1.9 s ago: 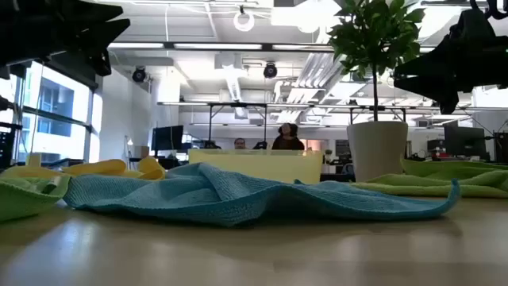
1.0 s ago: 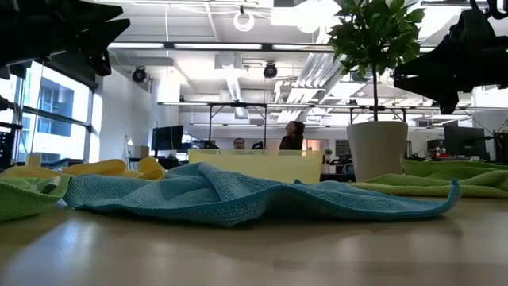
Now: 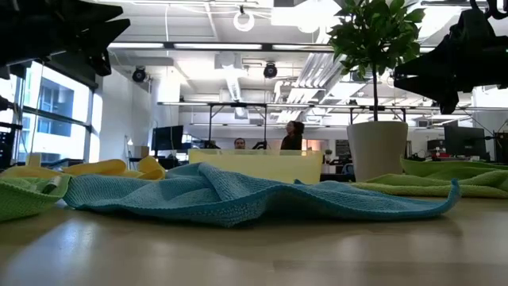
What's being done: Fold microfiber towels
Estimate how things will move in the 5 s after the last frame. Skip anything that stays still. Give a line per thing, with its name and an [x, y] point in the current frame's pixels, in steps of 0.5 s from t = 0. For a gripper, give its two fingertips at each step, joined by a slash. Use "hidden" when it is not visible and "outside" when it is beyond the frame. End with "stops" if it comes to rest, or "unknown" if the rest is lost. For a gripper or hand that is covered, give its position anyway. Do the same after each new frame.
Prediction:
robot's left gripper: [130, 21]/[124, 11] [130, 21]/[124, 11] [130, 21]/[124, 11] [130, 21]/[124, 11] [130, 21]/[124, 11] [129, 14]/[123, 4] outside outside [231, 6]/outside [248, 100]/[250, 95] [222, 160]/[223, 158]

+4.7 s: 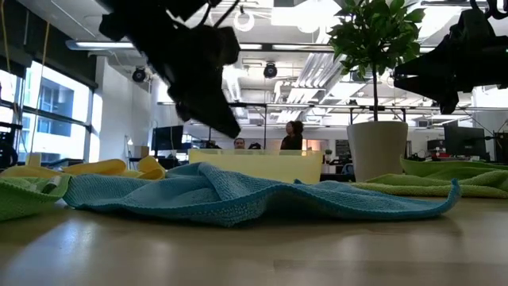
blue microfiber towel: [254, 197] [252, 198] [250, 198] [238, 201] [233, 201] stops
green microfiber towel with tag: [25, 196] [22, 196] [19, 196] [13, 192] stops
green microfiber towel: [441, 181] [441, 181] [441, 181] [441, 181] [441, 181] [441, 181] [441, 181] [441, 181] [442, 182] [443, 182] [465, 177]
robot's left gripper: [236, 138]/[238, 135] [202, 169]/[200, 168] [171, 210]/[166, 212] [103, 217]/[91, 216] [155, 141]/[146, 141] [223, 142]/[223, 141] [186, 180]/[184, 181] [188, 150]/[186, 149] [137, 128]/[133, 126] [118, 127]/[112, 125] [110, 126]/[104, 125]
robot's right gripper: [393, 73]/[393, 84] [393, 73]/[393, 84] [393, 73]/[393, 84] [393, 70]/[393, 83] [393, 60]/[393, 76] [394, 30]/[391, 46] [373, 8]/[371, 25] [340, 69]/[344, 77] [335, 150]/[341, 155] [365, 196]/[369, 195] [438, 191]/[443, 185]

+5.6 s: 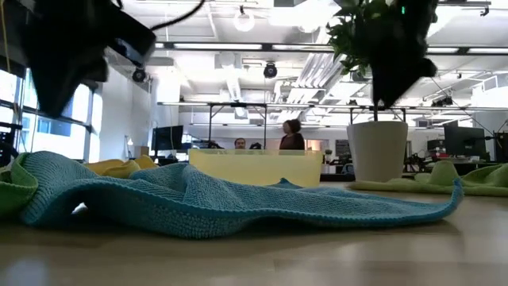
blue microfiber towel: [233, 201] [233, 201] [231, 201] [222, 203] stops
robot's left gripper: [46, 116]/[39, 112] outside outside outside outside outside outside [90, 72]/[94, 72] [125, 130]/[128, 132] [96, 172]/[100, 176] [67, 172]/[73, 178]
robot's right gripper: [373, 102]/[382, 108] outside outside outside outside [464, 84]/[458, 91] [388, 108]/[389, 108] [329, 140]/[331, 139] [273, 137]/[278, 143] [285, 167]/[291, 169] [288, 181]/[295, 184]

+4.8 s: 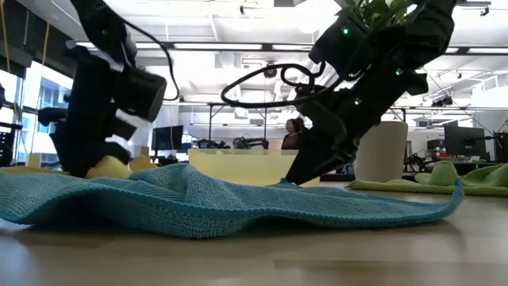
blue microfiber towel: [222, 203] [225, 203] [236, 208] [251, 216] stops
robot's left gripper: [67, 177]/[72, 183] [65, 165]/[72, 171] [107, 145]/[113, 149] [139, 128]/[144, 128] [137, 148]/[136, 145] [123, 192]/[125, 195] [124, 197]/[123, 201] [122, 198]/[122, 200] [122, 199]/[122, 200] [124, 199]/[123, 200] [128, 194]/[127, 196]
robot's right gripper: [287, 180]/[294, 182] [291, 183]/[298, 188] [323, 199]/[330, 206] [377, 176]/[380, 185] [366, 175]/[368, 177] [359, 175]/[361, 177] [361, 182]/[364, 183] [362, 190]/[366, 192] [354, 186]/[358, 188] [360, 188]/[362, 189] [366, 197]/[366, 197]

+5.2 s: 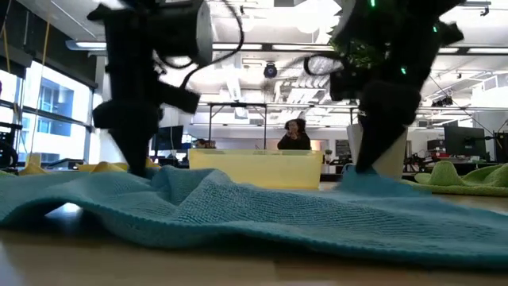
blue microfiber towel: [254, 214] [260, 178] [265, 145] [270, 130] [262, 101] [253, 101] [251, 127] [249, 152] [248, 165] [250, 175] [252, 184]
robot's left gripper: [139, 176]/[138, 177] [153, 127]/[153, 128] [175, 70]/[175, 71] [167, 48]/[167, 48] outside outside [128, 40]/[128, 39] [124, 96]/[124, 96] [131, 101]/[131, 101] [106, 143]/[106, 144] [98, 162]/[97, 162]
robot's right gripper: [358, 172]/[358, 172] [347, 115]/[347, 115] [357, 80]/[357, 80] [385, 62]/[385, 62] outside outside [390, 35]/[390, 35] [363, 91]/[363, 91] [378, 122]/[378, 122] [423, 141]/[423, 141] [436, 140]/[429, 140]

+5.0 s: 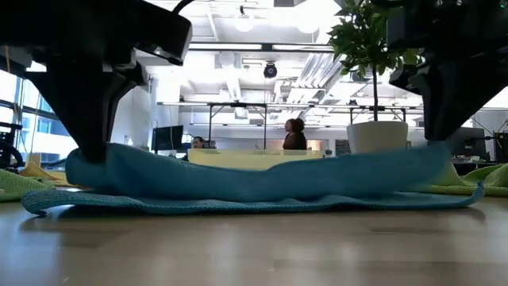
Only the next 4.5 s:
blue microfiber towel: [252, 184] [250, 191] [240, 197] [240, 197] [239, 197] [213, 212] [213, 212] [213, 212] [215, 212] [246, 209]
robot's left gripper: [98, 162]/[97, 162] [73, 166]/[64, 167] [71, 126]/[47, 118] [102, 149]/[84, 151] [84, 203]/[67, 208] [90, 194]/[71, 182] [107, 133]/[95, 111] [111, 112]/[102, 89] [110, 107]/[105, 84] [146, 39]/[156, 7]
robot's right gripper: [436, 140]/[429, 140] [447, 138]/[429, 140] [453, 127]/[436, 130] [397, 148]/[393, 154] [425, 180]/[423, 187] [409, 182]/[409, 186] [430, 192]/[446, 200] [425, 194]/[436, 201] [430, 201]/[430, 201] [436, 193]/[436, 193]

